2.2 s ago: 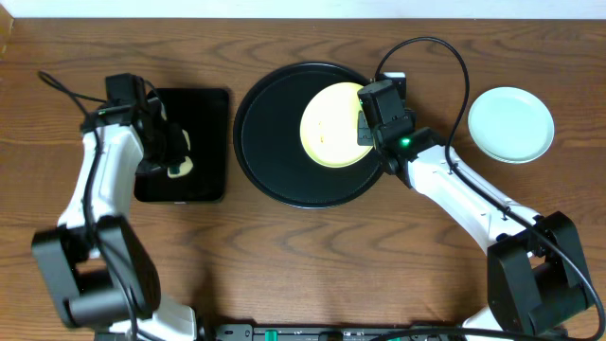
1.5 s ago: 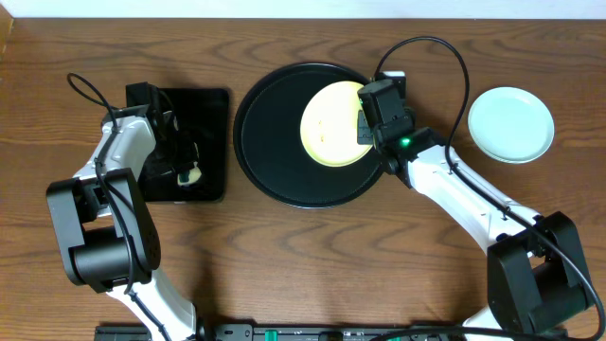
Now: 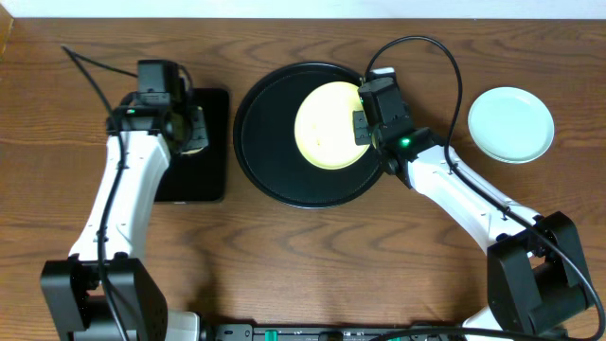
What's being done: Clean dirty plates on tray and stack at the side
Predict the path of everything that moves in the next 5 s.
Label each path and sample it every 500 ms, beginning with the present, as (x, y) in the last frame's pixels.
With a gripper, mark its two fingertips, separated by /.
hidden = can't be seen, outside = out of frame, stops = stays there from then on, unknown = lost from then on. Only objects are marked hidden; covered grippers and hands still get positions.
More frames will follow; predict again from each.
yellow plate: (334, 125) (332, 139) (332, 145) (333, 153) stops
green and yellow sponge: (192, 131) (196, 139) (219, 139) (275, 142) (302, 153) (314, 158) (316, 158) (315, 156) (314, 153) stops
robot's left gripper: (183, 134)/(192, 133) (187, 144)/(196, 143) (213, 138)/(221, 137) (279, 147)/(286, 147) (304, 156)/(312, 157) (315, 164)/(323, 165) (316, 165)/(323, 166) (314, 160)/(321, 161) (311, 156)/(318, 157) (310, 153)/(317, 155) (312, 146)/(320, 148)
robot's right gripper: (374, 111)/(374, 111) (375, 134)/(375, 134) (375, 136)/(375, 136) (373, 152)/(373, 152) (374, 158)/(374, 158) stops

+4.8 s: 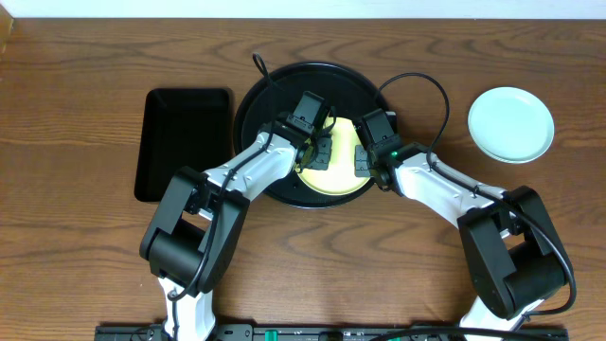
yellow plate: (335, 156) (335, 156) (334, 156) (332, 155) (330, 152) (325, 147) (325, 113) (286, 99) (223, 110) (196, 118) (227, 100)
green and yellow sponge: (312, 151) (315, 147) (317, 143) (308, 128) (271, 75) (209, 99) (167, 153) (164, 171) (172, 176) (171, 175) (172, 170)
robot's left gripper: (311, 152)/(318, 153) (312, 144)/(319, 146) (314, 137)/(321, 140) (313, 126)/(320, 128) (299, 74)/(307, 76) (189, 88)/(199, 87) (162, 160)/(171, 157) (154, 178)/(161, 174) (167, 183)/(175, 179) stops
robot's right gripper: (373, 158)/(373, 158) (373, 158)/(373, 158) (373, 158)/(373, 158) (373, 156)/(373, 156) (372, 156)/(372, 156) (366, 143)/(366, 143) (357, 83)/(357, 83) (328, 72)/(328, 72) (256, 89)/(256, 89) (204, 103)/(204, 103) (208, 93)/(208, 93)

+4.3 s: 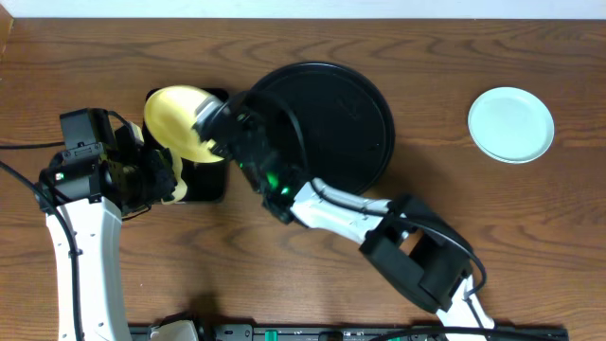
yellow plate: (186, 124) (217, 106) (248, 87) (285, 72) (419, 98) (476, 123) (507, 147) (500, 164) (495, 176) stops
green and yellow sponge: (170, 176) (171, 172) (172, 167) (174, 163) (192, 158) (197, 156) (196, 155) (190, 160) (183, 165) stops
robot's left gripper: (163, 183)/(171, 179) (163, 183)/(171, 179) (161, 177)/(169, 173) (169, 166)/(176, 163) (192, 158)/(200, 157) (191, 158)/(198, 157) (190, 158)/(199, 157) (187, 158)/(202, 157) (178, 159)/(210, 155) (177, 159)/(212, 155) (176, 154)/(211, 150)
robot's right gripper: (213, 101)/(213, 101) (207, 93)/(207, 93) (249, 65)/(249, 65) (332, 46)/(332, 46) (479, 82)/(479, 82) (559, 127)/(559, 127) (548, 125)/(573, 139) (508, 108)/(526, 121) (473, 109)/(492, 118) (482, 122)/(514, 133) (536, 147)/(564, 164)

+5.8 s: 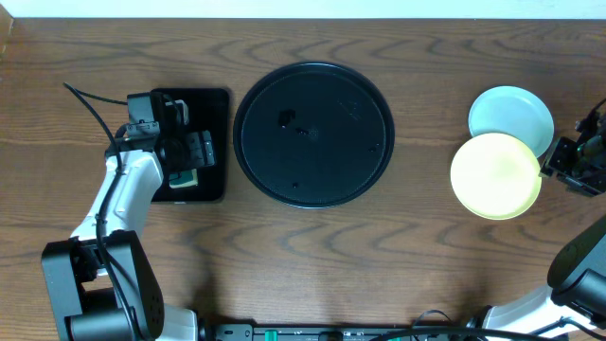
yellow plate: (495, 176) (495, 176) (495, 168) (507, 132) (522, 115) (516, 118) (508, 117) stops
robot's right gripper: (544, 175)/(569, 187) (536, 182)/(545, 185) (536, 186)/(537, 186) (540, 155)/(540, 155) (572, 131)/(572, 131) (552, 100)/(596, 121) (486, 104)/(523, 118) (483, 104)/(519, 119) (474, 103)/(516, 114) (497, 119)/(570, 117) (510, 179)/(589, 180)

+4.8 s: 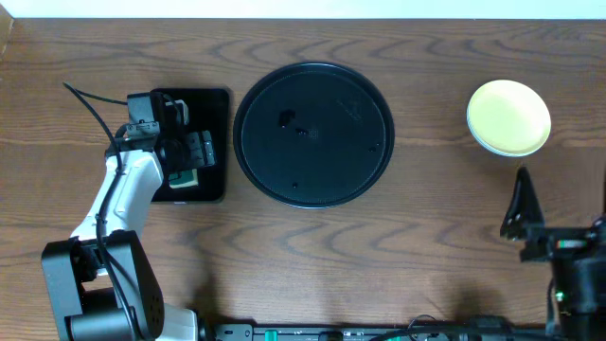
robot's left gripper: (176, 154)/(211, 150) (175, 154)/(211, 150) (175, 154)/(211, 150) (175, 154)/(211, 150) (175, 154)/(211, 150) (169, 144)/(206, 140) (111, 130)/(166, 126) (135, 224)/(189, 223) (150, 183)/(205, 192) (167, 176)/(216, 185) (180, 192)/(222, 195)
robot's right gripper: (521, 169)/(603, 169) (495, 181)/(568, 183) (454, 189)/(508, 190) (450, 193)/(503, 195) stops

